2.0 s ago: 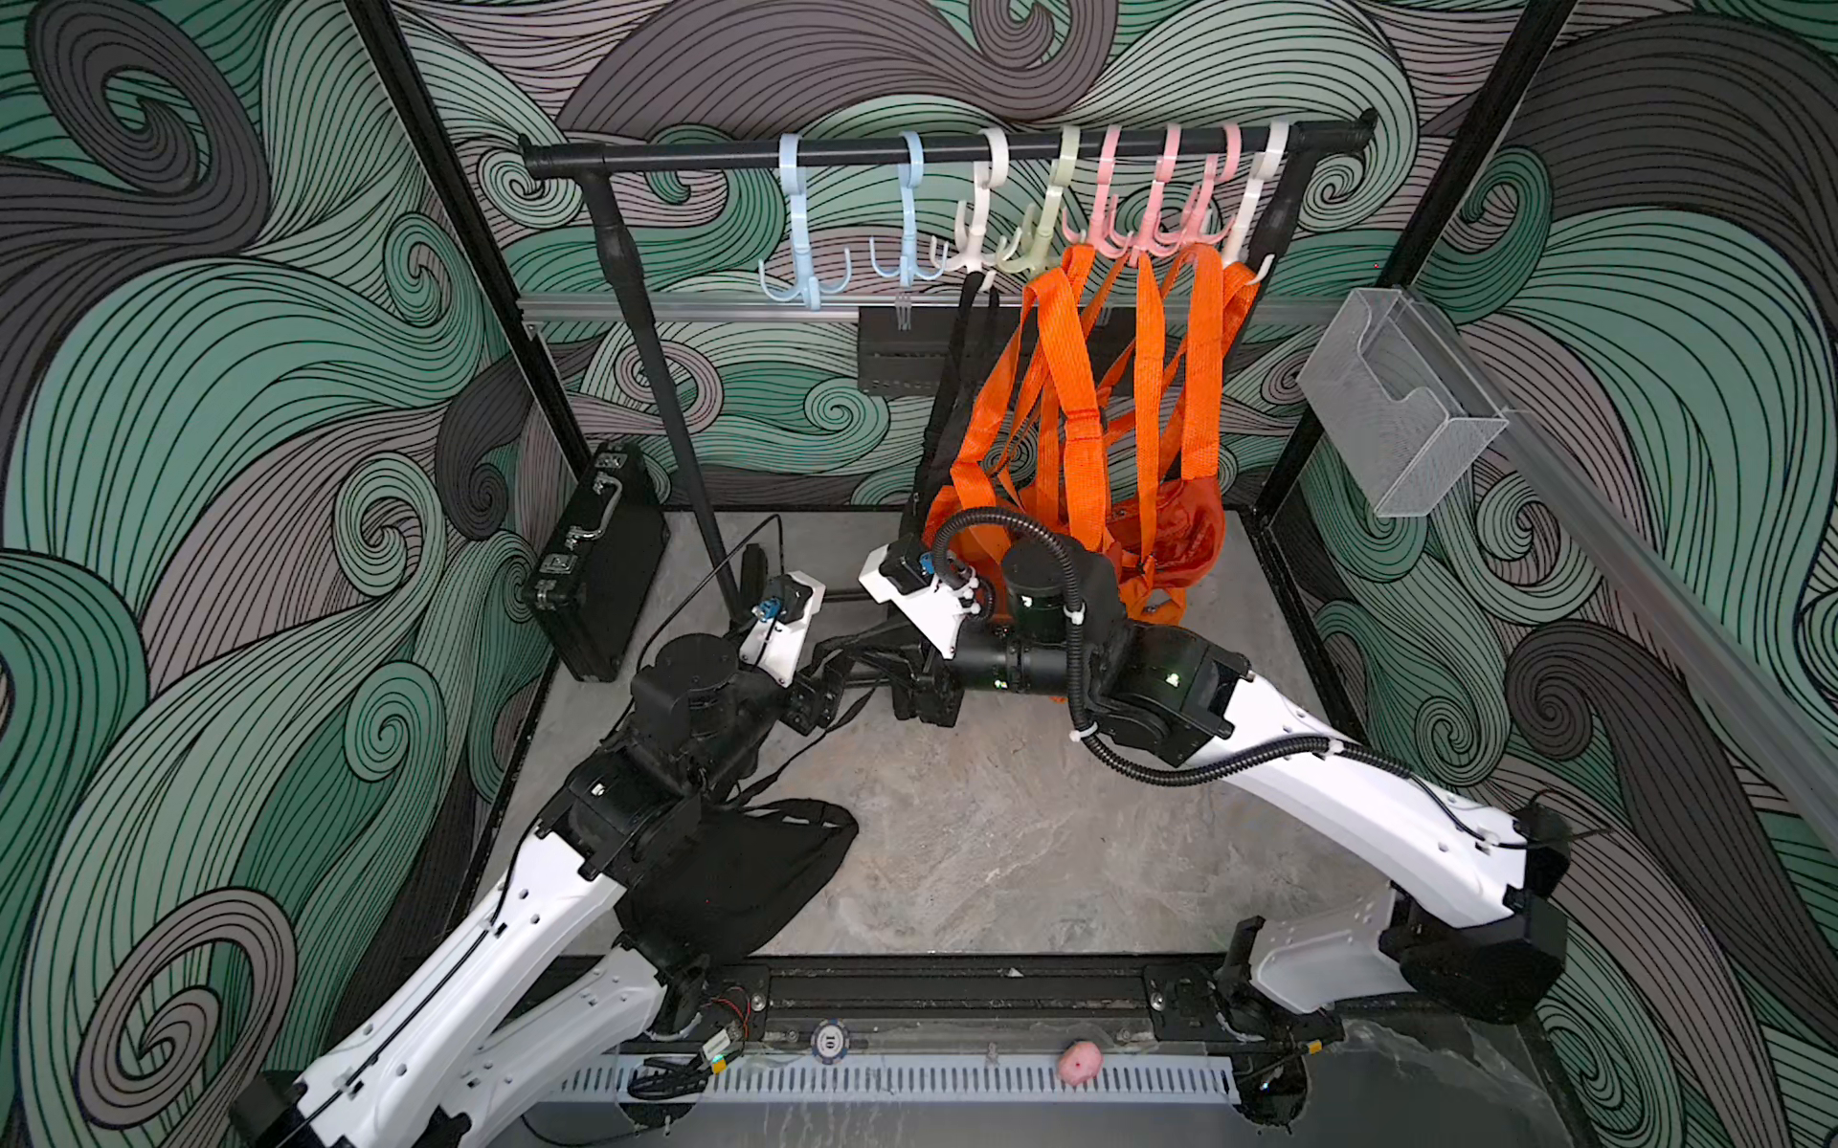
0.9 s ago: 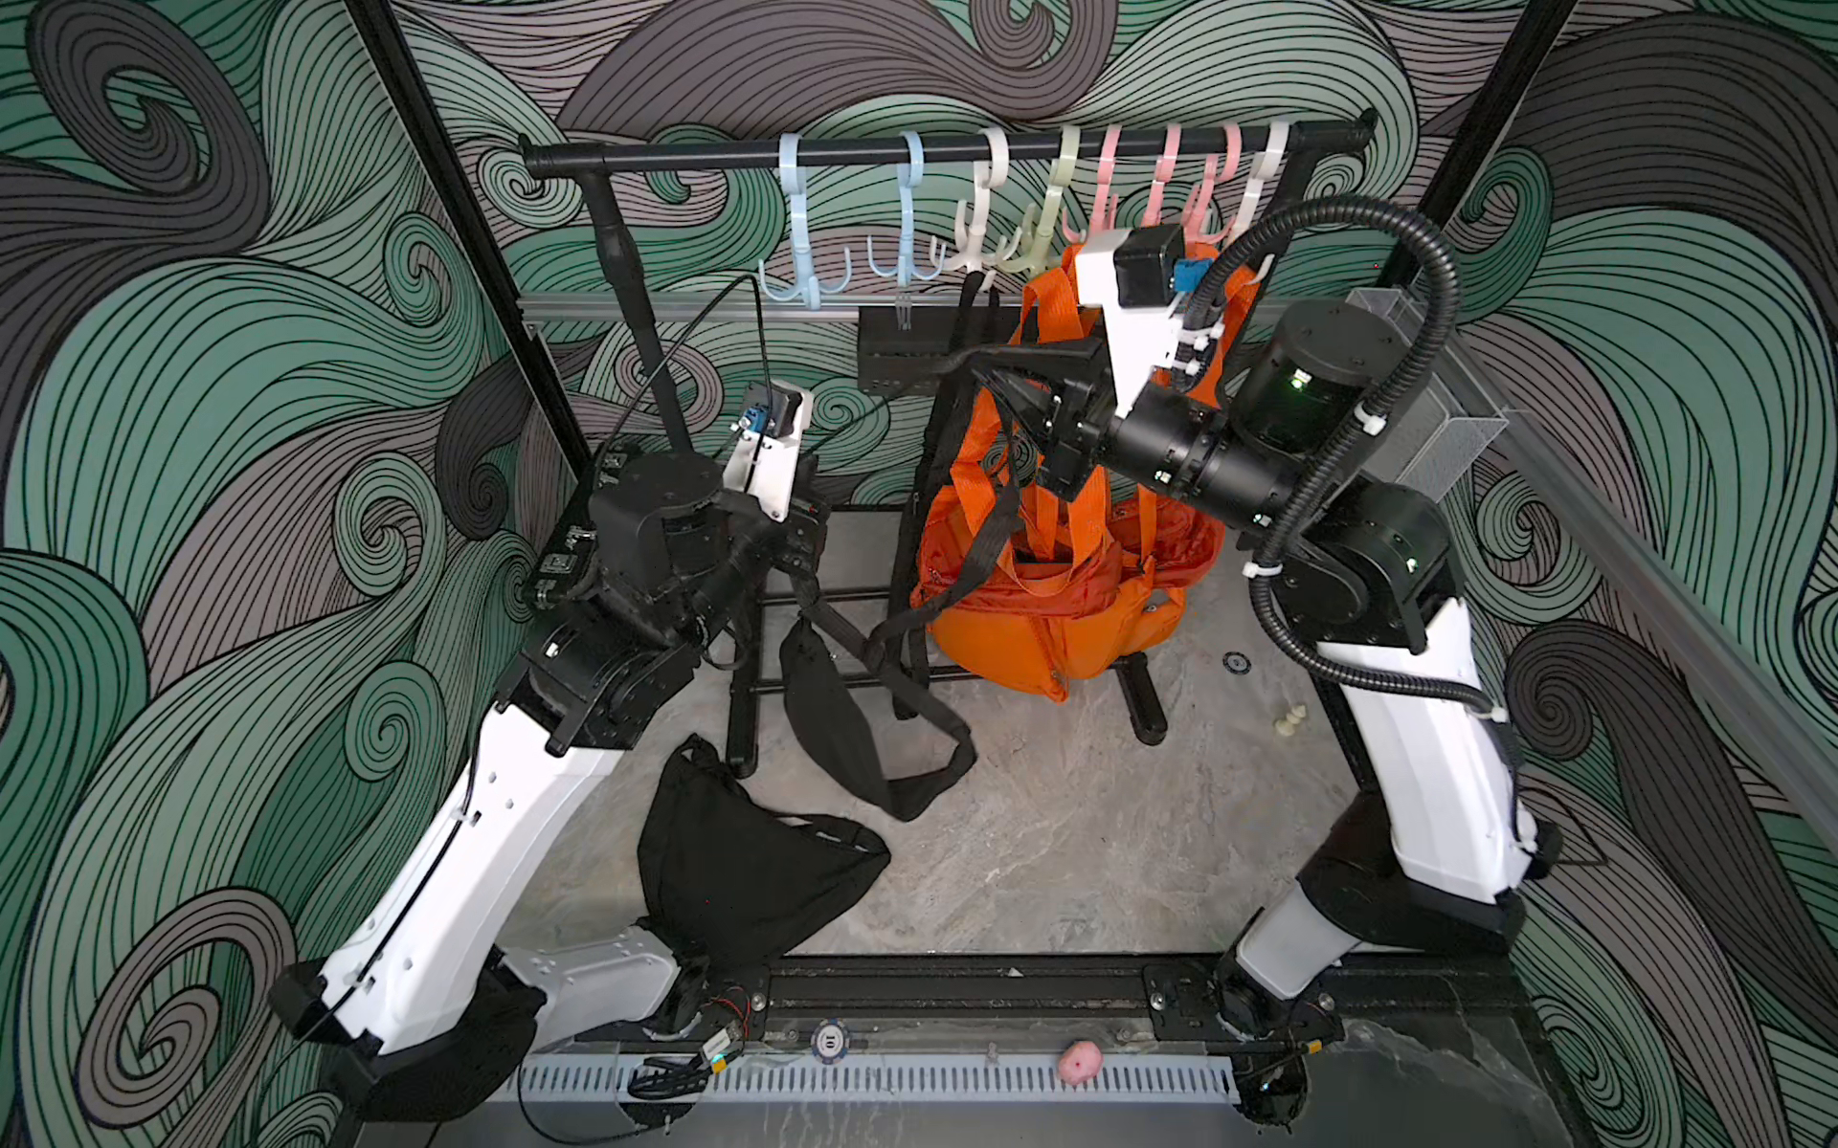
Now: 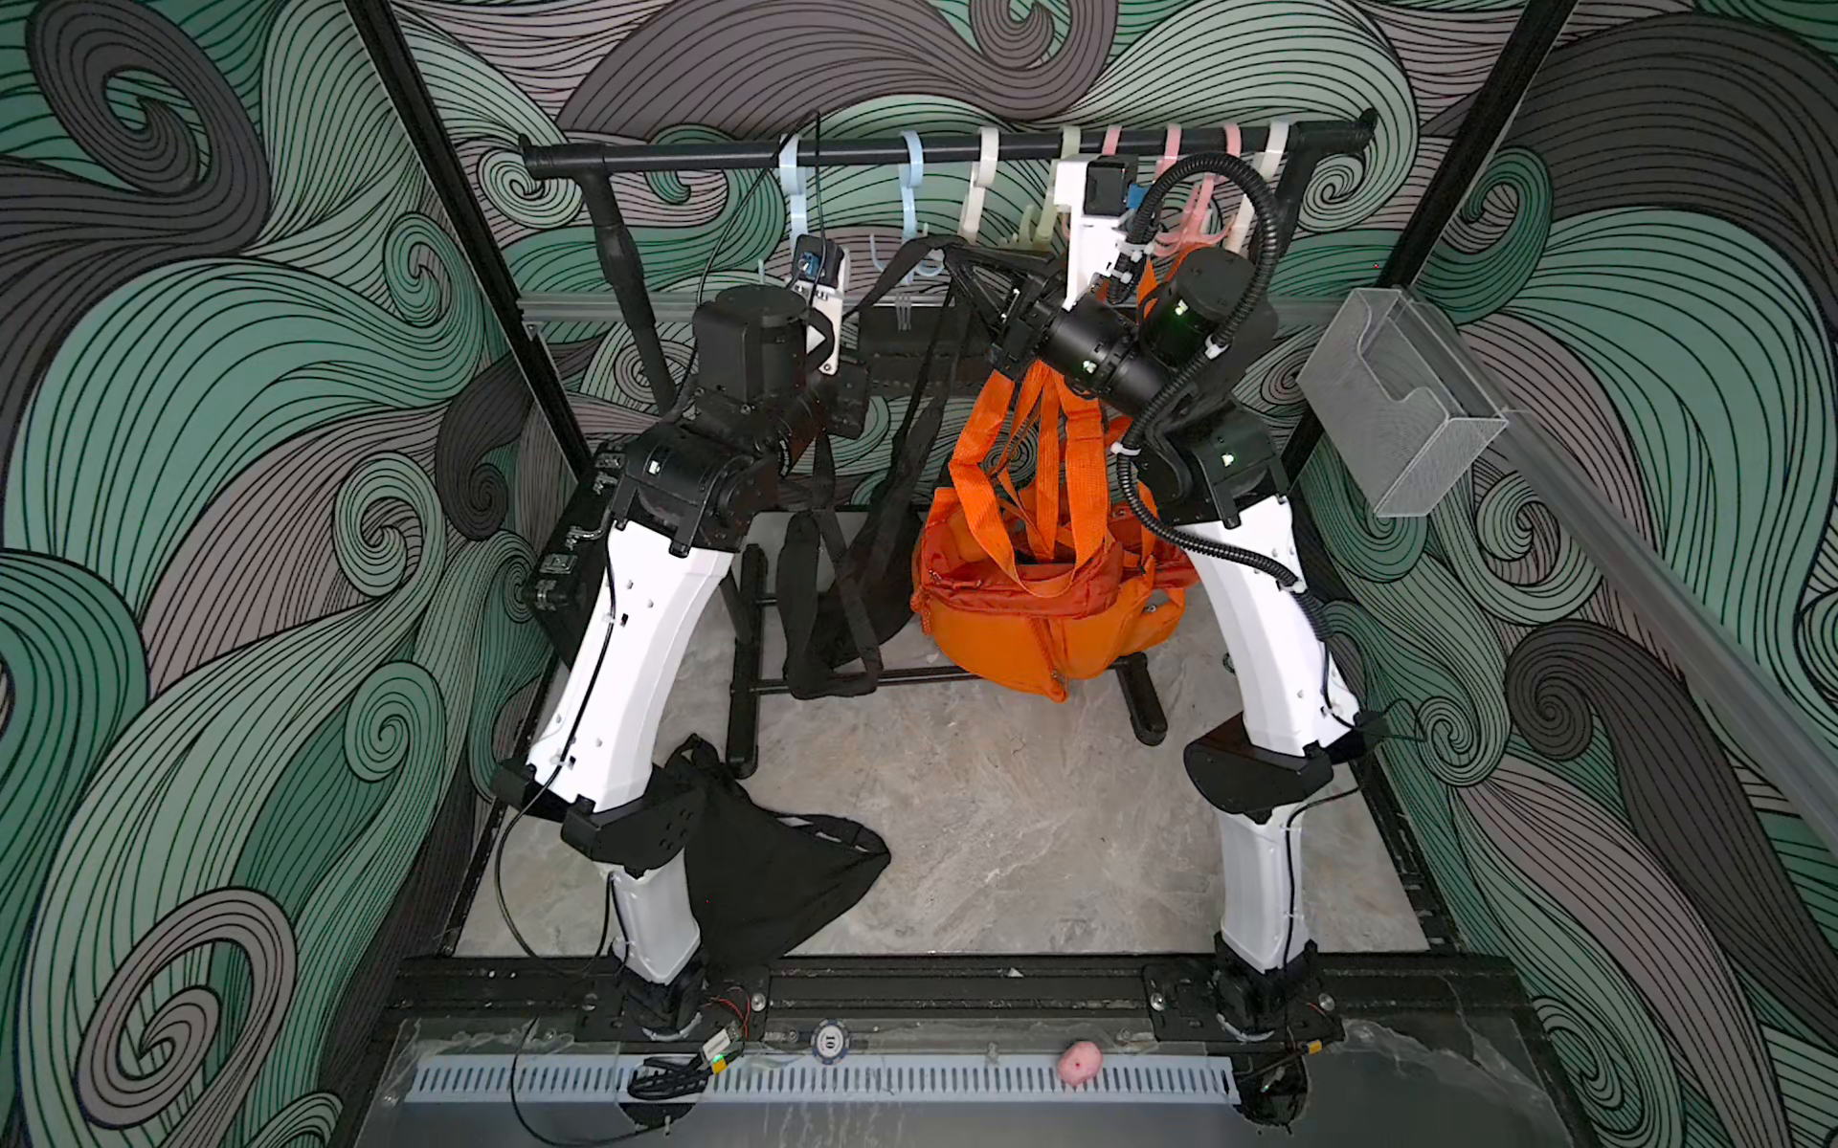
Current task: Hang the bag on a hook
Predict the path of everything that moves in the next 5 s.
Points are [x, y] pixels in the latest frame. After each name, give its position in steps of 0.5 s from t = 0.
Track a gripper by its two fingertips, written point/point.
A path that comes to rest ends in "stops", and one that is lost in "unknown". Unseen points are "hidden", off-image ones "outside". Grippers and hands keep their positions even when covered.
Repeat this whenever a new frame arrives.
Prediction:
small black sling bag: [824, 574] [845, 568] [841, 565] [850, 573] [875, 586] [915, 606] [911, 629] stops
large black sling bag: [750, 858] [750, 858] [750, 858] [750, 858] [750, 858] [750, 858] [750, 858] [750, 858] [750, 858] [802, 816] [867, 764]
light blue hook: [910, 221] [910, 221] [910, 221] [926, 217] [961, 215] [994, 212] [959, 212] stops
left gripper: [853, 347]/[862, 356] [849, 327]/[857, 335] [862, 330]/[870, 339] [877, 358]/[893, 370] [897, 394]/[923, 413] [895, 482]/[919, 512] [790, 599]/[815, 627] [632, 608]/[698, 606] [634, 606]/[700, 603] [707, 624]/[753, 635] [797, 648]/[818, 675]
right gripper: [948, 250]/[945, 261] [950, 241]/[947, 253] [956, 250]/[954, 261] [968, 289]/[970, 312] [1007, 311]/[1018, 354] [1006, 336]/[1023, 398] [904, 556]/[909, 607] [784, 726]/[787, 804] [753, 738]/[758, 801] [771, 707]/[776, 750] [801, 665]/[806, 686]

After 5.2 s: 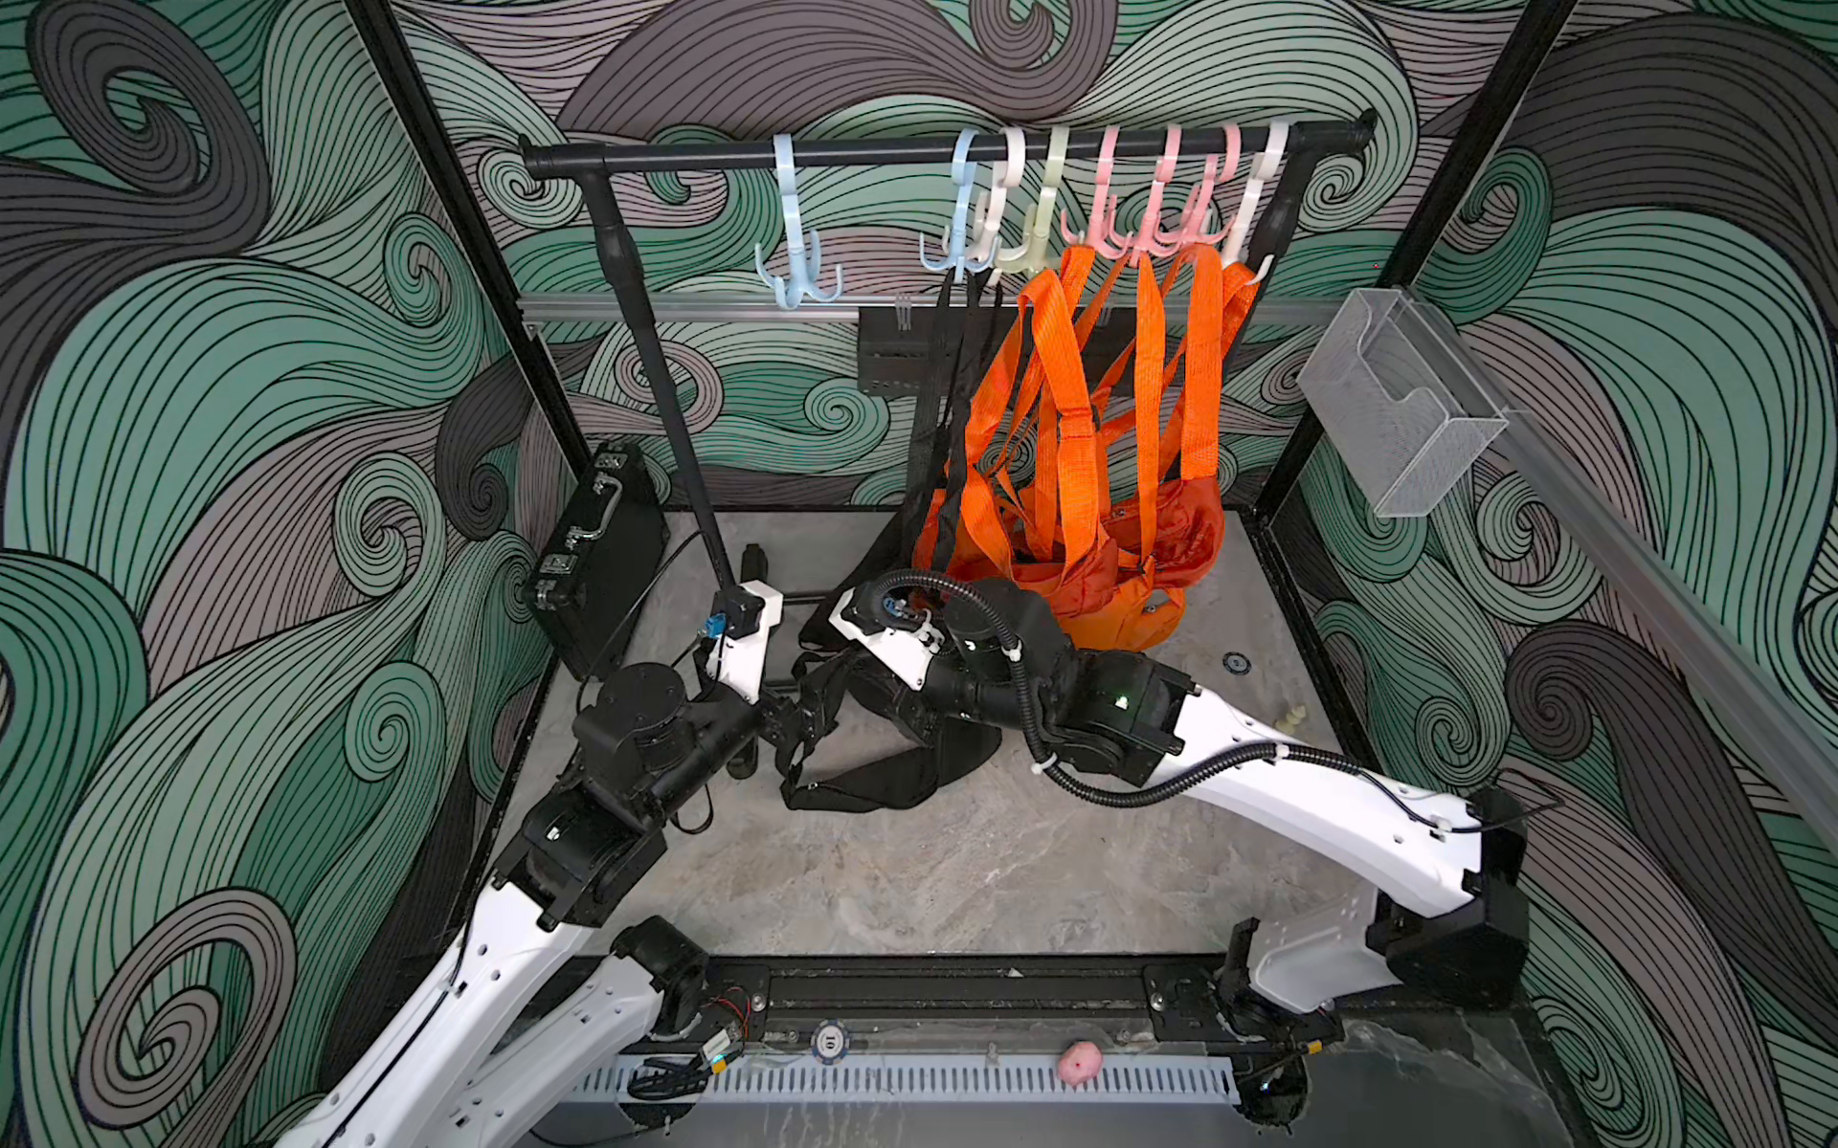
large black sling bag: [893, 743] [877, 752] [900, 722] [902, 720] [902, 720] [881, 735] [848, 728] [824, 631] [802, 533] [807, 495] [816, 480]
left gripper: [833, 657]/[844, 692] [823, 691]/[856, 720] [837, 695]/[864, 721] [823, 675]/[844, 702] [807, 654]/[821, 683] [835, 672]/[846, 689] [790, 629]/[799, 642] [738, 493]/[748, 502] [702, 355]/[714, 364] [713, 306]/[724, 315] [726, 294]/[737, 303]
right gripper: [813, 649]/[818, 660] [850, 620]/[856, 631] [864, 606]/[867, 618] [867, 604]/[870, 616] [870, 603]/[873, 614] [870, 603]/[873, 614] [887, 588]/[890, 599] [871, 466]/[872, 477] [843, 351]/[843, 363] [860, 311]/[858, 322] [871, 296]/[868, 307]

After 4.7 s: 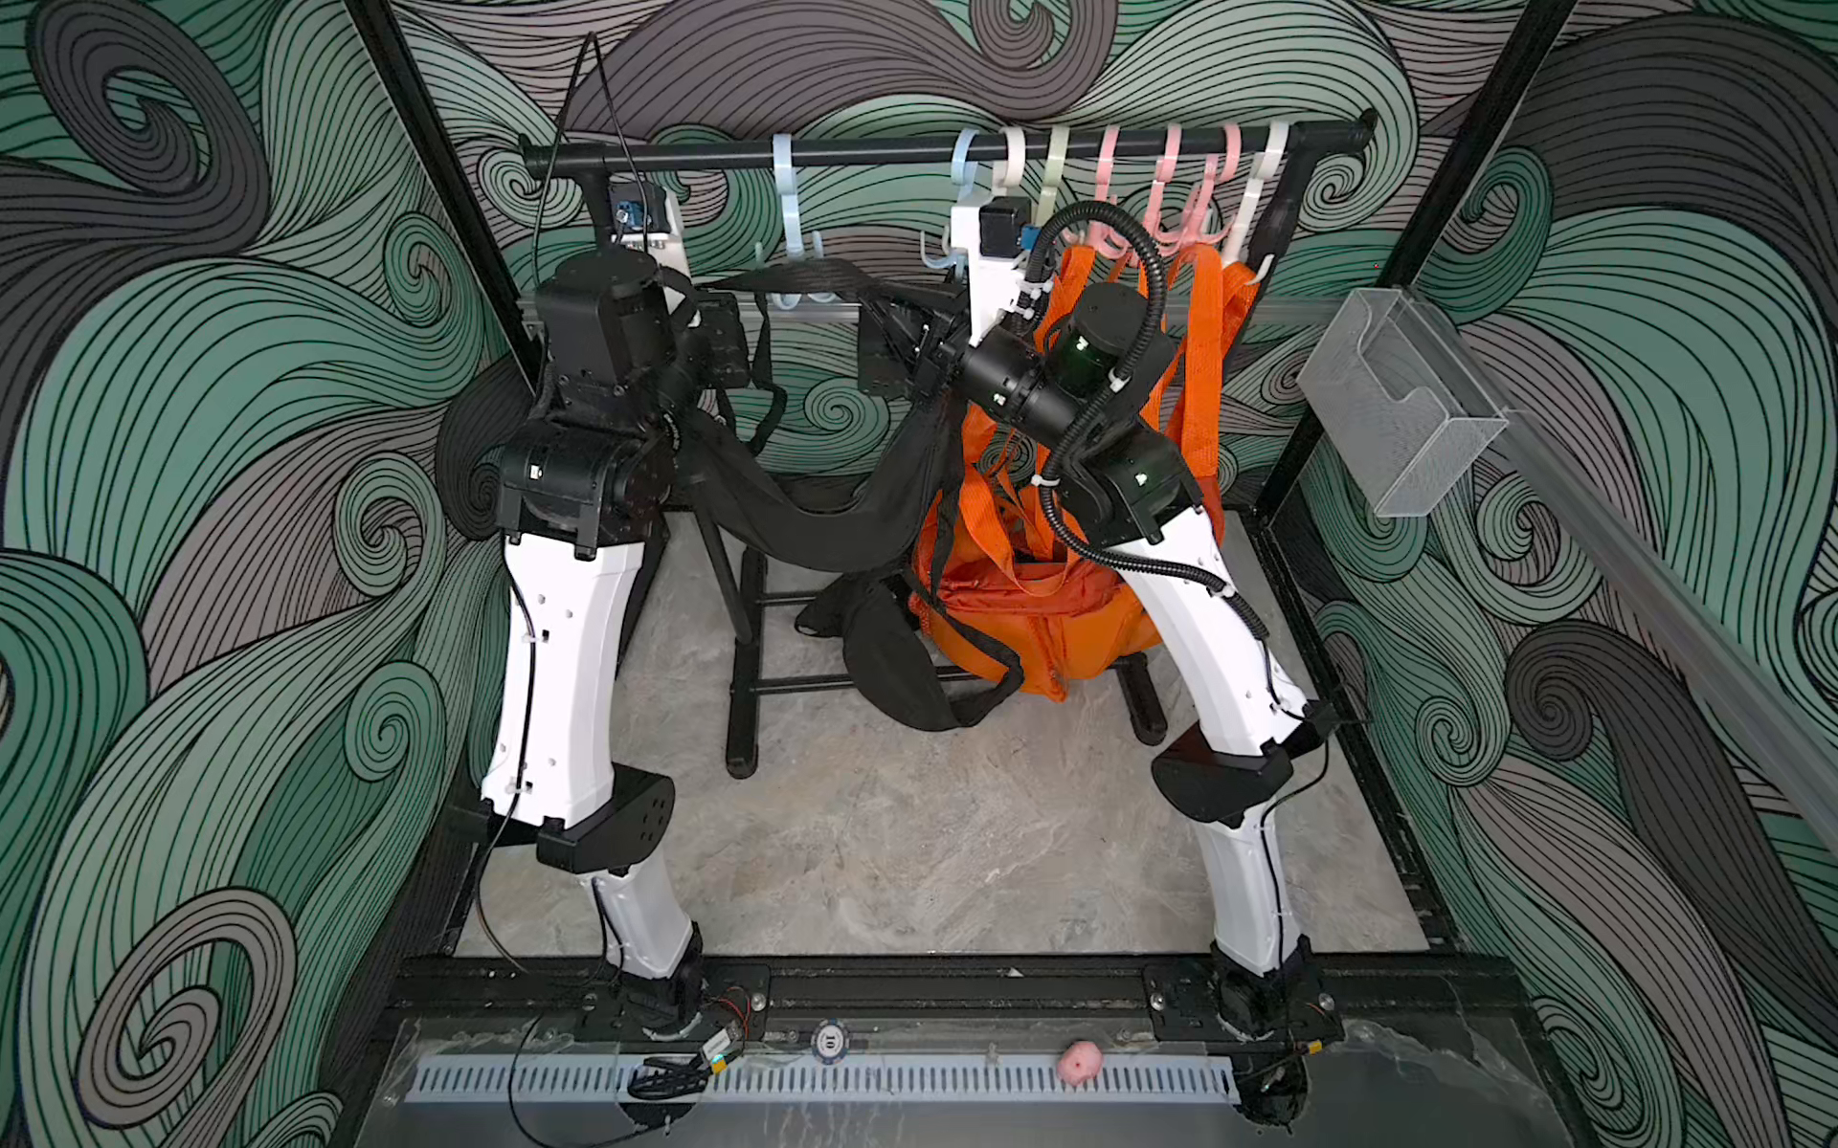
large black sling bag: [813, 482] [818, 479] [830, 522] [820, 551] [810, 580] [804, 597] stops
left gripper: [721, 293]/[732, 301] [730, 296]/[741, 304] [755, 353]/[773, 367] [756, 451]/[777, 471] [757, 549]/[781, 575] [692, 648]/[740, 667] [603, 713]/[665, 693] [611, 691]/[682, 668] [642, 666]/[714, 656] stops
right gripper: [873, 296]/[870, 307] [870, 296]/[867, 307] [864, 333]/[864, 350] [930, 416]/[944, 456] [995, 498]/[1023, 562] [1115, 622]/[1123, 687] [1196, 658]/[1180, 705] [1157, 674]/[1156, 717] [1154, 657]/[1149, 702] stops

